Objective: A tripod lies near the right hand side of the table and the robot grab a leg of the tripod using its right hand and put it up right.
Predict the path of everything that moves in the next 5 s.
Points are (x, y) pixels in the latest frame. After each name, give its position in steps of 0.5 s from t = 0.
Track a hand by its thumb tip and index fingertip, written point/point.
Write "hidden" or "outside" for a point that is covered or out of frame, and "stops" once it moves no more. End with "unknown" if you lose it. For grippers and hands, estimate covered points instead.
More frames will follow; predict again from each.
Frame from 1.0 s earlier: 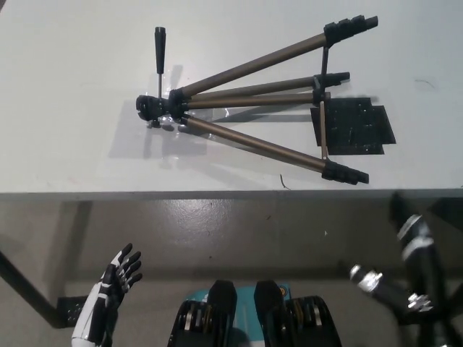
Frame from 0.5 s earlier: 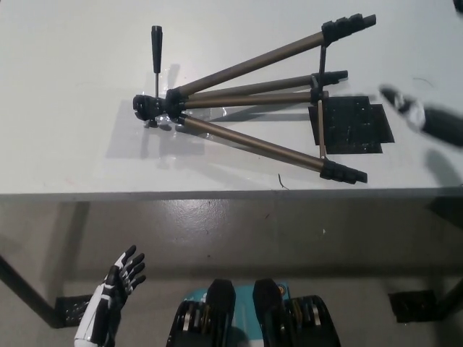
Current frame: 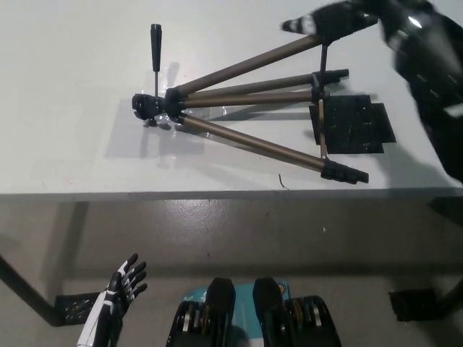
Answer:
bronze and black tripod: (258, 99) (260, 99) (272, 96) (281, 94) (279, 76) (297, 35) (284, 6) (278, 38) (266, 40) stops
left robot hand: (117, 273)/(136, 254) (115, 279)/(134, 260) (113, 281)/(132, 261) (114, 283)/(133, 263) (114, 283)/(134, 263) (114, 288)/(133, 268) (113, 292)/(132, 273) (111, 293)/(131, 273) (108, 296)/(130, 274) (108, 304)/(129, 282) (108, 307)/(129, 286)
right robot hand: (282, 27)/(318, 0) (252, 75)/(217, 9) (282, 94)/(256, 50) (287, 84)/(273, 64) (295, 61)/(281, 48) (317, 7)/(320, 0) (328, 0)/(333, 0) (310, 48)/(326, 33) (304, 38)/(320, 20) (317, 11)/(342, 6) (329, 0)/(383, 0)

